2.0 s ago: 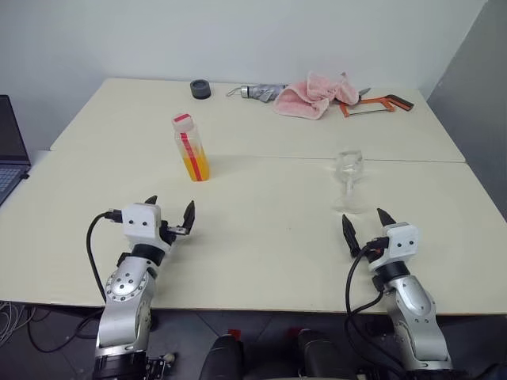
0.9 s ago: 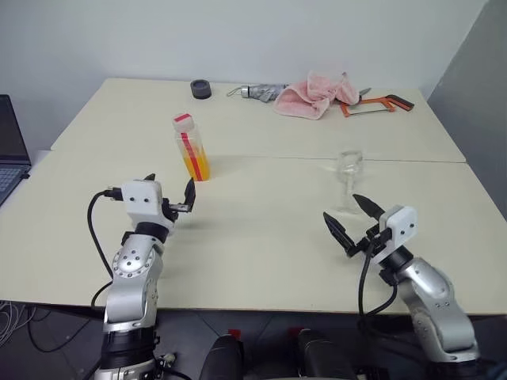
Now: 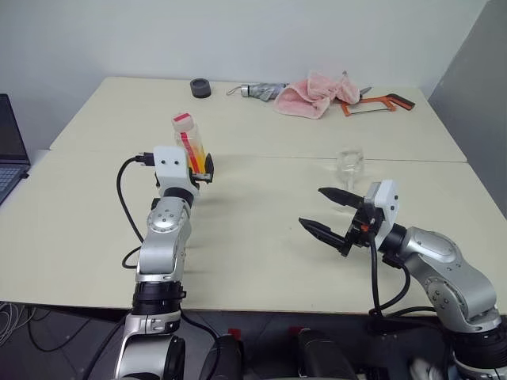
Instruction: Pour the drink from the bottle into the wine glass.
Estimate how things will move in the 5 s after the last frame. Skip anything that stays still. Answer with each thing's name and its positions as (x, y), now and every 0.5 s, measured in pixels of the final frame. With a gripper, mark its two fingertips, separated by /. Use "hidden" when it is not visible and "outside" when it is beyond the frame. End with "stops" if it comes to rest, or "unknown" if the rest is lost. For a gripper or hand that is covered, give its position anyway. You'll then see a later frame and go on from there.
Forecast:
clear bottle of orange drink: (192, 150) (192, 150) (192, 150) (192, 150) (192, 150) (192, 150) (210, 154) (261, 183) (279, 207) stops
bottle cap with red stripe: (183, 122) (183, 122) (183, 122) (183, 122) (183, 122) (186, 120) (205, 127) (260, 156) (281, 184) stops
left gripper: (170, 151)/(209, 153) (168, 142)/(208, 144) (164, 135)/(204, 136) (168, 127)/(208, 127) (169, 128)/(208, 129) (176, 131)/(201, 131) (198, 135)/(221, 138) (260, 161)/(277, 175) (288, 186)/(294, 209) stops
right gripper: (299, 218)/(318, 189) (288, 215)/(305, 183) (276, 203)/(294, 172) (274, 199)/(292, 169) (275, 199)/(293, 169) (275, 197)/(293, 168) (277, 197)/(296, 168) (286, 205)/(306, 175) (269, 197)/(290, 167) (263, 192)/(280, 167) (271, 189)/(283, 167)

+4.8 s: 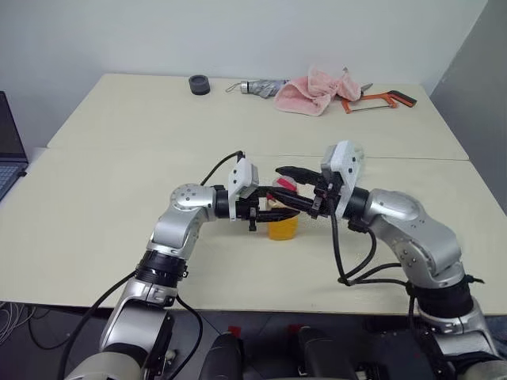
clear bottle of orange drink: (283, 211) (276, 205) (281, 202) (287, 199) (289, 201) (289, 202) (289, 201) (291, 201) (287, 202) stops
bottle cap with red stripe: (284, 187) (279, 180) (286, 178) (292, 176) (295, 179) (295, 180) (295, 178) (297, 177) (293, 178) stops
left gripper: (293, 189)/(300, 212) (287, 183)/(293, 205) (293, 181)/(297, 203) (298, 180)/(302, 202) (301, 182)/(306, 204) (302, 183)/(307, 206) (302, 183)/(307, 205) (303, 182)/(309, 204) (299, 183)/(305, 205) stops
right gripper: (265, 188)/(276, 169) (280, 191)/(295, 163) (277, 180)/(305, 157) (275, 171)/(303, 158) (278, 182)/(292, 164) (279, 188)/(293, 168) (277, 182)/(303, 164) (278, 175)/(297, 163) (280, 186)/(298, 165) (278, 192)/(299, 163) (280, 181)/(305, 155)

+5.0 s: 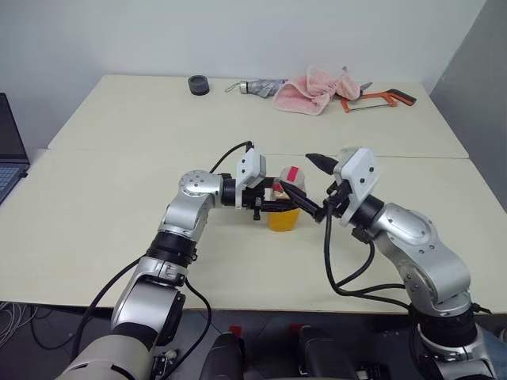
clear bottle of orange drink: (286, 202) (287, 201) (286, 201) (285, 200) (286, 200) (286, 200) (286, 201) (286, 201) (281, 200) (277, 198) (259, 184)
bottle cap with red stripe: (292, 177) (292, 177) (291, 177) (289, 177) (290, 177) (291, 177) (291, 178) (300, 180) (336, 189) (373, 198) (388, 214)
left gripper: (298, 182)/(303, 204) (299, 180)/(303, 203) (298, 180)/(303, 202) (297, 180)/(303, 202) (297, 180)/(303, 202) (298, 180)/(303, 202) (298, 181)/(304, 203) (298, 181)/(303, 203) (292, 179)/(298, 201) (287, 177)/(293, 199) (264, 162)/(275, 181)
right gripper: (280, 181)/(305, 155) (287, 183)/(312, 157) (292, 183)/(318, 157) (298, 182)/(323, 157) (303, 186)/(328, 160) (302, 188)/(325, 161) (288, 186)/(308, 158) (286, 186)/(306, 162) (323, 190)/(341, 174) (361, 195)/(377, 187) (366, 201)/(390, 193)

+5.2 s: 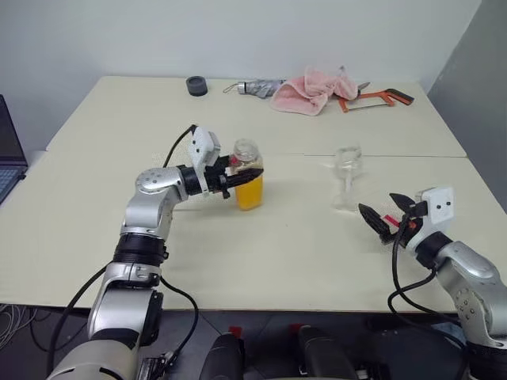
clear bottle of orange drink: (248, 175) (176, 153) (166, 154) (161, 156) stops
clear wine glass: (349, 179) (349, 179) (349, 179) (349, 179) (349, 179) (349, 179) (349, 179) (349, 179) (344, 177) (335, 174) (318, 146)
left gripper: (250, 153)/(264, 170) (166, 133)/(189, 139) (153, 142)/(181, 147) (145, 156)/(180, 160) (144, 176)/(181, 181) (180, 201)/(206, 217) (232, 191)/(248, 219) (245, 197)/(254, 230) (248, 200)/(256, 234) (252, 203)/(259, 237) (250, 199)/(259, 232)
right gripper: (359, 203)/(389, 194) (272, 197)/(292, 167) (250, 203)/(269, 172) (245, 207)/(264, 176) (248, 210)/(268, 180) (281, 201)/(299, 179) (336, 161)/(341, 158) (337, 179)/(342, 174) (337, 185)/(341, 180) (337, 189)/(340, 184) (330, 159)/(335, 154)

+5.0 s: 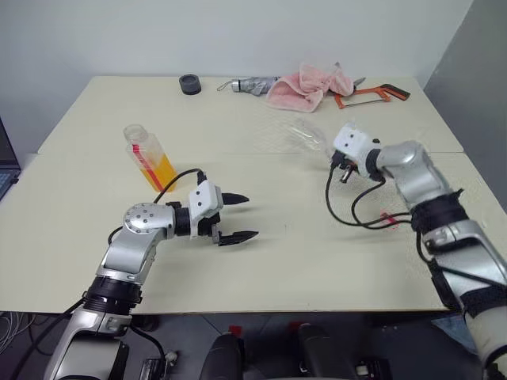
clear wine glass: (318, 146) (296, 131) (299, 161) (299, 180) (269, 165) (262, 167) (263, 169) (266, 172) stops
left gripper: (250, 199)/(259, 232) (232, 182)/(249, 209) (224, 184)/(241, 208) (220, 198)/(233, 226) (208, 189)/(225, 216) (207, 178)/(225, 206) (209, 173)/(227, 202) (203, 176)/(224, 203) (194, 185)/(218, 207) (166, 207)/(196, 218) (127, 186)/(166, 191)
right gripper: (330, 159)/(335, 154) (295, 154)/(306, 152) (292, 180)/(304, 180) (288, 196)/(300, 196) (262, 183)/(274, 182) (254, 185)/(266, 183) (245, 197)/(267, 183) (255, 205)/(279, 189) (272, 216)/(295, 197) (286, 234)/(306, 208) (285, 256)/(299, 221)

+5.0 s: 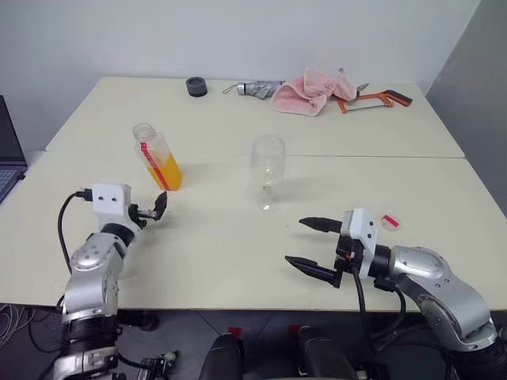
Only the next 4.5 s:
clear bottle of orange drink: (158, 157) (158, 157) (158, 157) (158, 157) (180, 144) (202, 132) (226, 121) (234, 113) (237, 109) (240, 107)
left gripper: (127, 186)/(166, 191) (132, 162)/(169, 168) (139, 154)/(174, 163) (144, 145)/(178, 155) (168, 134)/(198, 144) (191, 123)/(217, 133) (219, 113)/(239, 125) (230, 101)/(246, 124) (237, 97)/(245, 120) (245, 93)/(245, 116)
right gripper: (285, 256)/(299, 221) (280, 262)/(293, 225) (276, 245)/(292, 208) (273, 230)/(290, 193) (279, 221)/(300, 187) (286, 212)/(310, 181) (291, 199)/(319, 172) (280, 200)/(309, 172) stops

